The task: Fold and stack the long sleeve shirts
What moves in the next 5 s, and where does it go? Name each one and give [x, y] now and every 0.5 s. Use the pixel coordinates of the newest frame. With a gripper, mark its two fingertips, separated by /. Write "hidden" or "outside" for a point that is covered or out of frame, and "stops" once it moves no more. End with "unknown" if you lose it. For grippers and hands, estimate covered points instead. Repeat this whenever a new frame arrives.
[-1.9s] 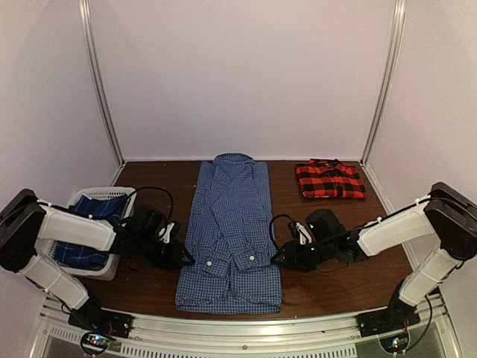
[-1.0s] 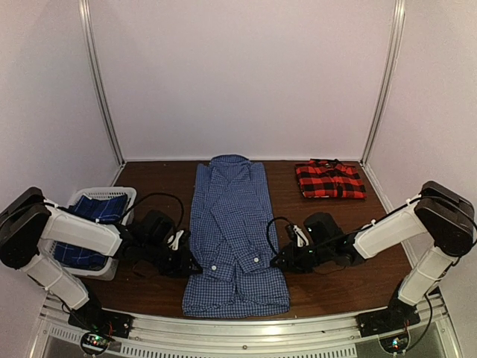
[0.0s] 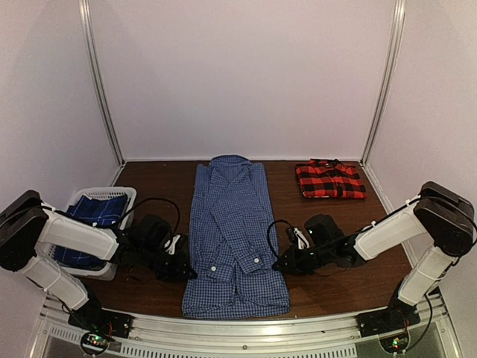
blue checked shirt: [233, 243] [233, 244] [232, 234] [231, 220] [230, 208] [230, 206] [230, 205] [230, 205] [230, 209] [231, 218] [231, 219]
robot's left gripper: [194, 277]/[196, 276] [196, 276]/[197, 276] [199, 260]/[199, 260] [196, 230]/[197, 229] [200, 216]/[200, 216] [189, 216]/[197, 207] [193, 209]/[201, 202] [218, 218]/[225, 213] [216, 229]/[222, 225] [212, 245]/[219, 242] [192, 249]/[201, 245]
robot's right gripper: [272, 268]/[276, 270] [274, 271]/[274, 271] [267, 257]/[268, 257] [263, 223]/[263, 223] [263, 212]/[263, 212] [261, 202]/[270, 208] [267, 203]/[273, 205] [246, 212]/[252, 213] [253, 228]/[259, 228] [261, 244]/[268, 244] [269, 250]/[280, 250]

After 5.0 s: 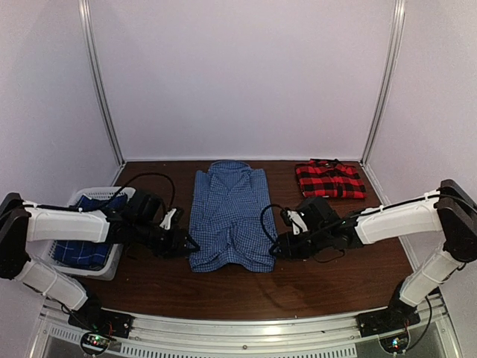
robot's left gripper: [190, 253]/[199, 249] [185, 268]/[195, 264] [193, 265]/[196, 263] [198, 235]/[198, 235] [196, 212]/[198, 210] [201, 206]/[203, 203] [203, 200]/[204, 199] [201, 194]/[202, 193] [194, 195]/[202, 189] [189, 198]/[198, 192] [188, 201]/[198, 195]
robot's right gripper: [270, 253]/[281, 253] [267, 261]/[278, 262] [267, 261]/[271, 262] [266, 235]/[266, 235] [266, 201]/[269, 203] [264, 189]/[272, 194] [240, 203]/[248, 204] [228, 218]/[236, 219] [244, 182]/[256, 183] [259, 197]/[269, 197] [261, 201]/[268, 201]

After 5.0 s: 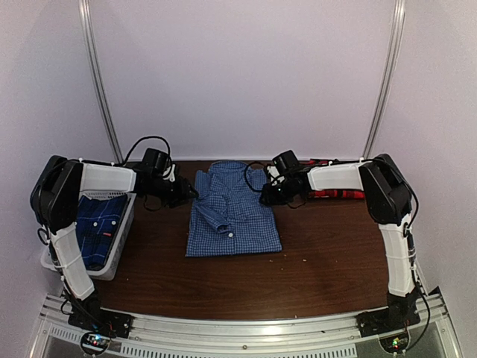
robot's left gripper: [188, 201]/[198, 195] [189, 202]/[198, 196] [189, 202]/[198, 196] [188, 201]/[198, 195] [187, 202]/[197, 196] [186, 206]/[196, 200] [186, 206]/[196, 200] [186, 206]/[196, 200] [186, 205]/[196, 200] [194, 206]/[200, 203] [204, 206]/[208, 204]
robot's right gripper: [261, 201]/[268, 201] [264, 199]/[265, 199] [270, 193]/[271, 193] [264, 190]/[278, 191] [220, 213]/[233, 215] [211, 218]/[223, 223] [212, 225]/[225, 231] [216, 216]/[224, 220] [219, 205]/[222, 206] [232, 200]/[242, 202] [222, 199]/[230, 200]

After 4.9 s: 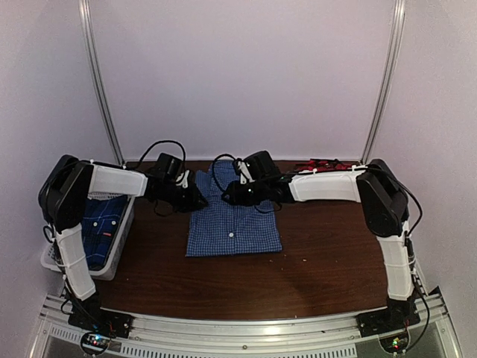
robot's left gripper: [203, 207]/[208, 204] [199, 210]/[203, 208] [200, 204]/[204, 203] [204, 200]/[209, 198] [220, 195]/[224, 193] [221, 197]/[225, 196] [214, 177]/[220, 175] [194, 209]/[199, 207] [187, 246]/[192, 244] [182, 254]/[188, 251] [183, 254]/[188, 252]
robot's right gripper: [223, 197]/[231, 198] [226, 206]/[233, 207] [237, 193]/[248, 195] [250, 201]/[255, 202] [249, 206]/[256, 207] [249, 196]/[260, 197] [261, 202]/[268, 203] [270, 230]/[277, 230] [271, 241]/[278, 242] [277, 247]/[283, 247] [276, 246]/[283, 247]

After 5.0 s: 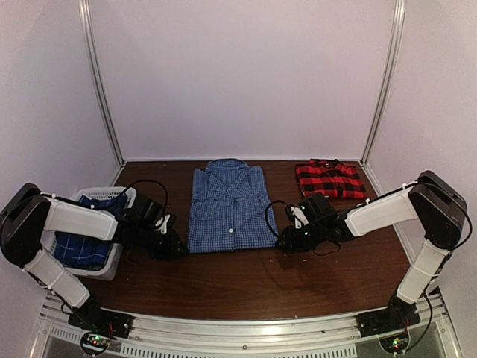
blue checked shirt: [231, 209] [231, 209] [231, 209] [232, 213] [233, 223] [237, 219] [237, 217] stops
robot's left gripper: [183, 255]/[189, 253] [187, 254]/[193, 252] [191, 253]/[193, 252] [191, 253]/[191, 253] [186, 269]/[186, 269] [187, 230]/[187, 229] [198, 194]/[198, 194] [202, 194]/[202, 194] [189, 179]/[198, 176] [206, 186]/[206, 186] [204, 189]/[204, 189]
robot's right gripper: [275, 246]/[282, 247] [275, 246]/[281, 246] [275, 246]/[279, 246] [278, 251]/[278, 251] [285, 264]/[285, 264] [287, 224]/[287, 224] [275, 190]/[275, 190] [276, 197]/[276, 197] [276, 178]/[284, 180] [258, 189]/[264, 190] [262, 193]/[267, 195]

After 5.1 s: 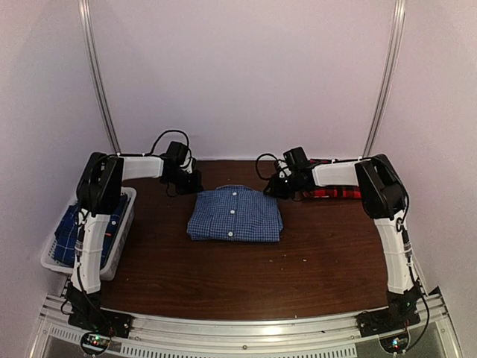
blue checked shirt: [236, 215] [236, 215] [236, 215] [235, 217] [234, 218] [235, 218] [235, 218] [236, 218] [236, 222] [228, 230] [210, 236]
robot's left gripper: [203, 190]/[203, 190] [197, 177]/[199, 176] [198, 220]/[200, 219] [196, 233]/[198, 233] [192, 235]/[195, 235] [181, 223]/[190, 220] [188, 224]/[197, 221] [195, 224]/[200, 221] [204, 228]/[205, 227] [184, 232]/[184, 231] [168, 231]/[169, 231]
robot's right gripper: [264, 192]/[270, 194] [270, 180]/[277, 182] [267, 210]/[275, 212] [267, 234]/[274, 235] [271, 233]/[278, 235] [266, 214]/[273, 215] [269, 222]/[275, 223] [271, 223]/[277, 224] [274, 224]/[280, 225] [260, 240]/[266, 240] [231, 219]/[237, 219]

